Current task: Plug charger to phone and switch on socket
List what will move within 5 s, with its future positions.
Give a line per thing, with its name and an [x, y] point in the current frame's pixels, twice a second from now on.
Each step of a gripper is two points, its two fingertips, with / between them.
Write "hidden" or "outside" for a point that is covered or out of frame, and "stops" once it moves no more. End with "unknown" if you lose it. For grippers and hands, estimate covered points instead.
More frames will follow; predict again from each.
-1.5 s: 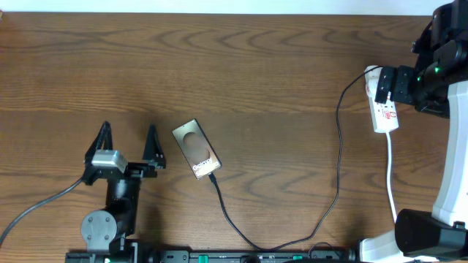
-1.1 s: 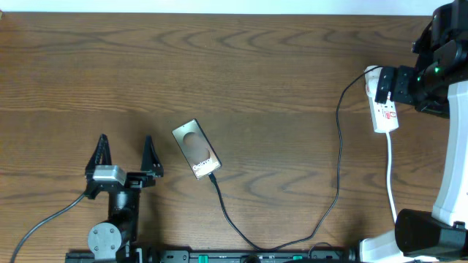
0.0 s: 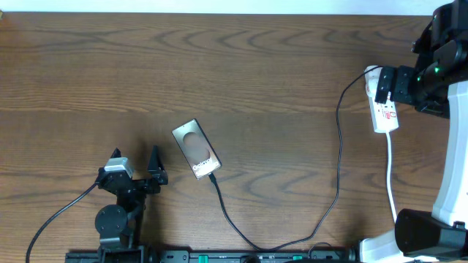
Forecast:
robot's right gripper: [378, 96]/[426, 107] [378, 96]/[426, 107] [382, 68]/[428, 81] [343, 50]/[385, 54] [344, 106]/[384, 106] [338, 139]/[377, 139] [337, 149]/[377, 149] stops

